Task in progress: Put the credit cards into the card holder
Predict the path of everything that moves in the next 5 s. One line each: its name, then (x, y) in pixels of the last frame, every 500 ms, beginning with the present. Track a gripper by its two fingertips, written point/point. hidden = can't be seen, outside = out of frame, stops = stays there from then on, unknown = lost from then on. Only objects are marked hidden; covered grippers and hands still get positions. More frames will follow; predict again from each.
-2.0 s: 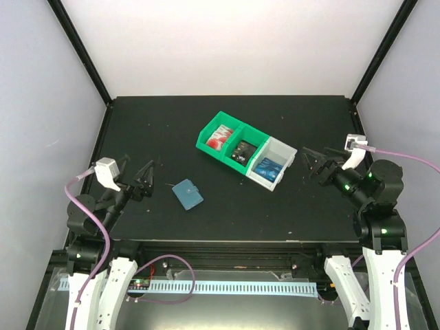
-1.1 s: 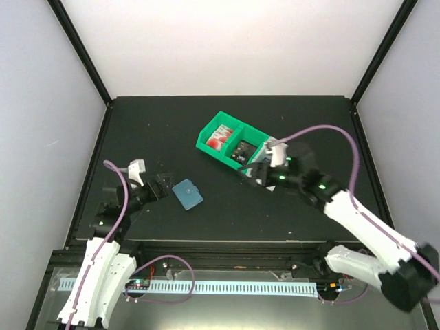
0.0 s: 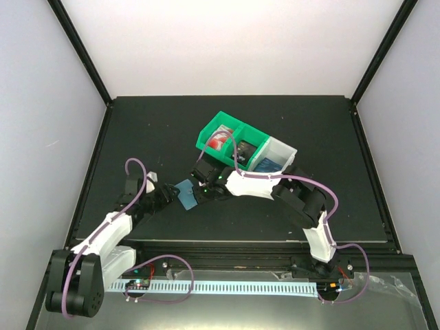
blue card holder: (188, 195) (188, 195) (188, 195) (189, 193) (191, 189) (194, 187) (195, 187) (195, 189) (195, 191) stops
robot's left gripper: (169, 199)/(179, 191) (176, 199)/(183, 194) (177, 198)/(182, 195) (176, 196)/(181, 193) (176, 195)/(185, 190) (180, 192)/(188, 185) (183, 190)/(190, 183) (188, 190)/(189, 189) stops
robot's right gripper: (198, 196)/(202, 195) (198, 196)/(206, 193) (183, 187)/(194, 180) (187, 190)/(198, 183) (193, 186)/(202, 181) (195, 182)/(207, 175) (193, 185)/(203, 182) (196, 186)/(207, 183) (199, 181)/(212, 176) (193, 188)/(206, 181) (211, 184)/(223, 178)

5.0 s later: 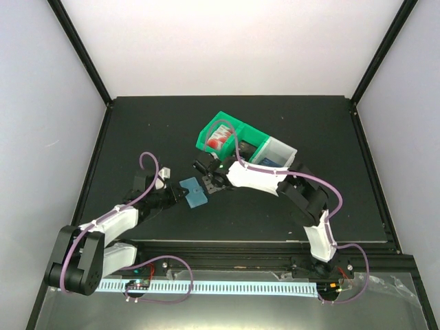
robot's left gripper: (187, 192)/(188, 191) (187, 193)/(188, 192) (186, 191)/(187, 190) (186, 191)/(187, 191) (186, 192)/(187, 192) (185, 193)/(188, 191) (178, 197)/(194, 189) (183, 197)/(197, 190) (184, 194)/(194, 190) (184, 194)/(190, 192) (186, 193)/(188, 193)
robot's right gripper: (211, 184)/(223, 178) (190, 193)/(202, 185) (200, 184)/(211, 179) (204, 185)/(217, 180) (200, 188)/(207, 184) (205, 191)/(205, 191) (211, 191)/(212, 191) (208, 186)/(209, 186) (208, 185)/(208, 185) (211, 185)/(213, 184) (207, 182)/(217, 178)

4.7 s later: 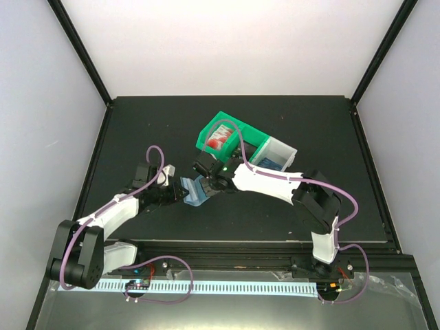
robot's right gripper: (211, 185)/(214, 183) (201, 181)/(210, 178) (193, 196)/(195, 195) (200, 194)/(207, 191) (199, 194)/(209, 190) (198, 195)/(211, 190) (194, 197)/(209, 192) (196, 199)/(210, 193) (202, 197)/(216, 192) (199, 188)/(214, 184) (201, 179)/(215, 174)

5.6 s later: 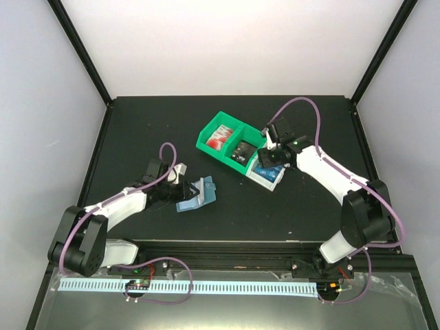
robot's left gripper: (193, 194)/(199, 192) (199, 192)/(205, 191) (202, 191)/(208, 190) (203, 189)/(209, 188) (204, 188)/(210, 187) (204, 188)/(210, 187) (204, 188)/(210, 187) (204, 188)/(210, 187) (204, 188)/(210, 187) (204, 188)/(210, 188) (207, 187)/(214, 186)
robot's right gripper: (259, 160)/(273, 156) (264, 167)/(275, 162) (262, 173)/(272, 165) (263, 172)/(267, 169) (261, 173)/(265, 170) (258, 177)/(264, 172) (256, 182)/(263, 177) (257, 178)/(262, 175) (258, 176)/(261, 174) (261, 172)/(262, 171) (262, 151)/(266, 148)

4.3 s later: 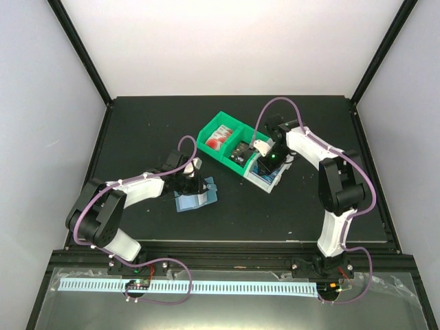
blue credit card: (266, 170) (266, 169) (265, 168) (265, 170) (265, 171) (264, 171) (263, 171) (262, 172) (254, 162) (235, 172) (226, 174)
robot's left gripper: (204, 188)/(210, 188) (206, 186)/(212, 185) (208, 187)/(215, 186) (209, 188)/(216, 187) (209, 188)/(216, 187) (209, 188)/(215, 187) (209, 188)/(215, 187) (209, 188)/(215, 187) (208, 186)/(215, 186) (202, 184)/(212, 183) (194, 181)/(209, 183)
robot's right gripper: (259, 175)/(261, 174) (264, 159)/(265, 159) (253, 167)/(262, 160) (252, 179)/(260, 173) (250, 181)/(256, 177) (252, 179)/(256, 177) (253, 178)/(255, 177) (255, 170)/(255, 170) (255, 153)/(255, 153) (235, 170)/(235, 170) (233, 171)/(233, 171)

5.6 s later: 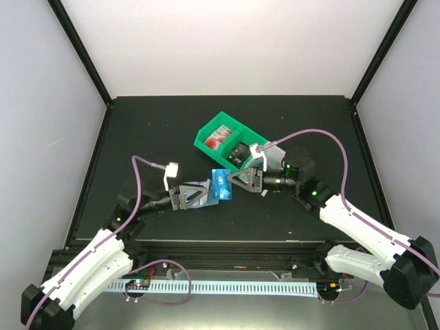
blue credit card: (221, 184) (214, 191) (209, 189) (206, 188) (204, 187) (202, 190) (201, 191) (199, 192) (195, 193) stops
robot's left gripper: (204, 187)/(207, 190) (204, 188)/(206, 188) (206, 189)/(206, 189) (205, 189)/(205, 189) (184, 189)/(197, 186) (174, 195)/(182, 192) (176, 197)/(185, 195) (176, 200)/(186, 197) stops
robot's right gripper: (228, 177)/(228, 177) (219, 184)/(219, 184) (209, 180)/(210, 179) (210, 184)/(210, 184) (207, 183)/(207, 183) (204, 187)/(204, 187) (204, 188)/(204, 188) (202, 189)/(202, 189) (198, 190)/(198, 190) (194, 191)/(197, 192) (187, 194)/(195, 195)

